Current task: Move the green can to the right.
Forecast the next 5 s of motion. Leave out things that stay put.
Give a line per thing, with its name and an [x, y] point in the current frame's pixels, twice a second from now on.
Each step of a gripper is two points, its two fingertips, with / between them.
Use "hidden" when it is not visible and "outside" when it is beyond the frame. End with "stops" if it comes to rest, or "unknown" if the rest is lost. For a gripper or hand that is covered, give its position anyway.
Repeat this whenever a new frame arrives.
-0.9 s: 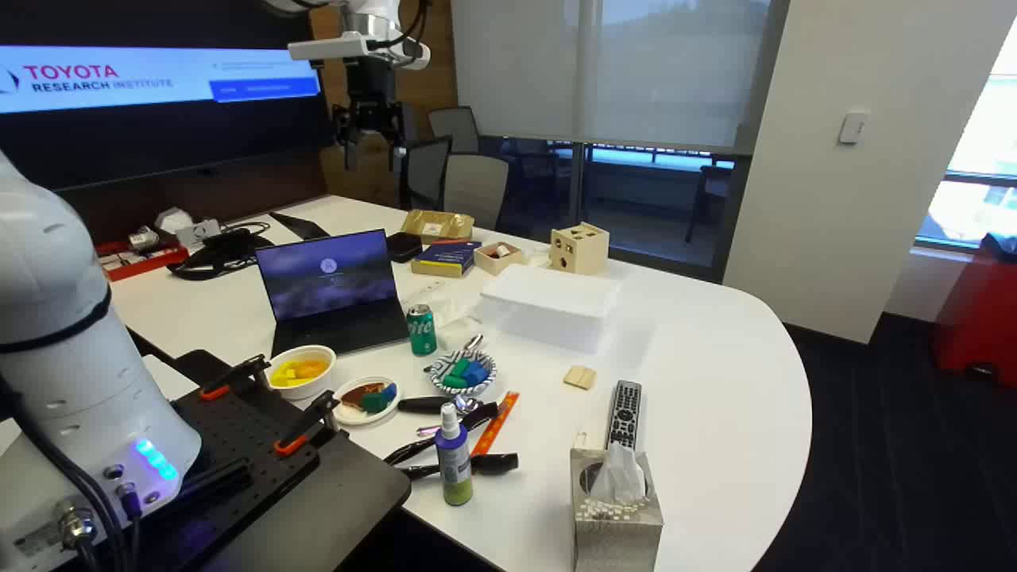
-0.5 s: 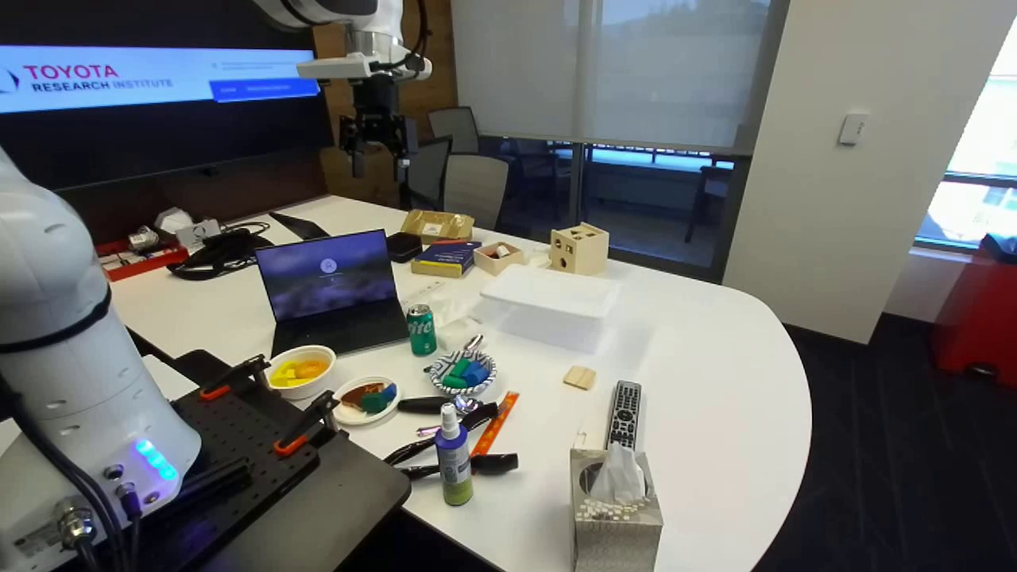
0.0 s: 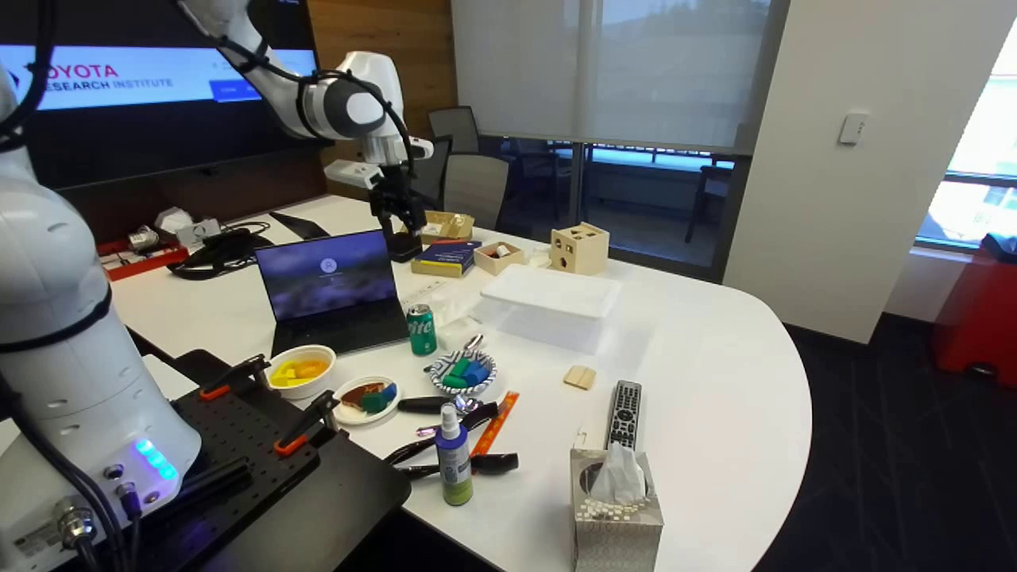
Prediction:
green soda can: [421, 331] [421, 331] [421, 331] [421, 331] [421, 331] [421, 331] [452, 328] [490, 325] [521, 345] [535, 380] [539, 398]
gripper: [416, 245]/[391, 237] [418, 286]/[396, 274] [418, 304]/[397, 290] [424, 317]/[404, 303] [431, 320]/[411, 307] [430, 321]/[416, 311] [446, 316]/[431, 304] [495, 310]/[481, 296] [532, 335]/[517, 319] [547, 373]/[533, 355] [551, 406]/[540, 385]

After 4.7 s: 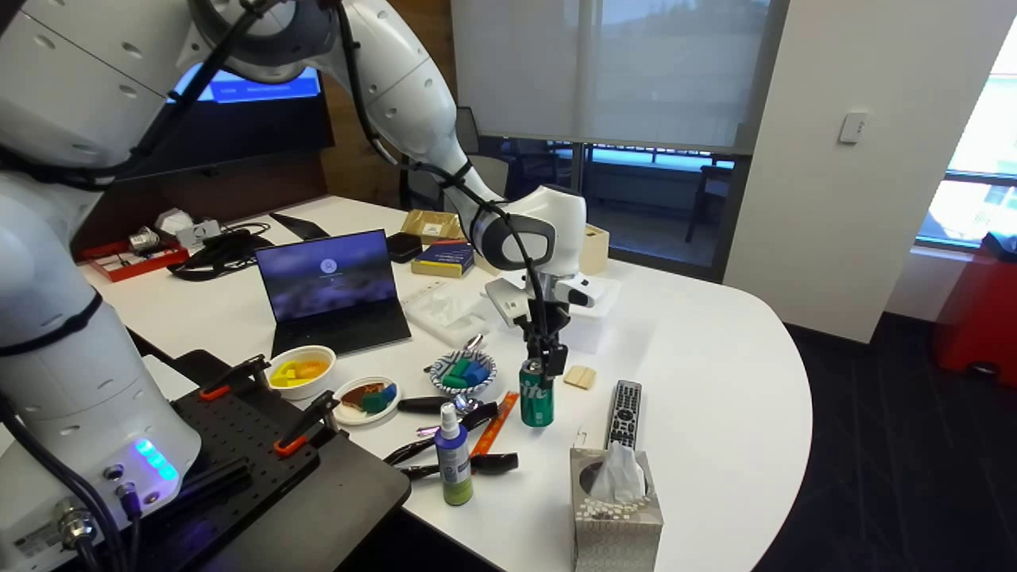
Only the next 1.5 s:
gripper: [547, 387]/[534, 367] [554, 406]/[543, 384] [558, 398]/[543, 368] [534, 331]/[514, 309]

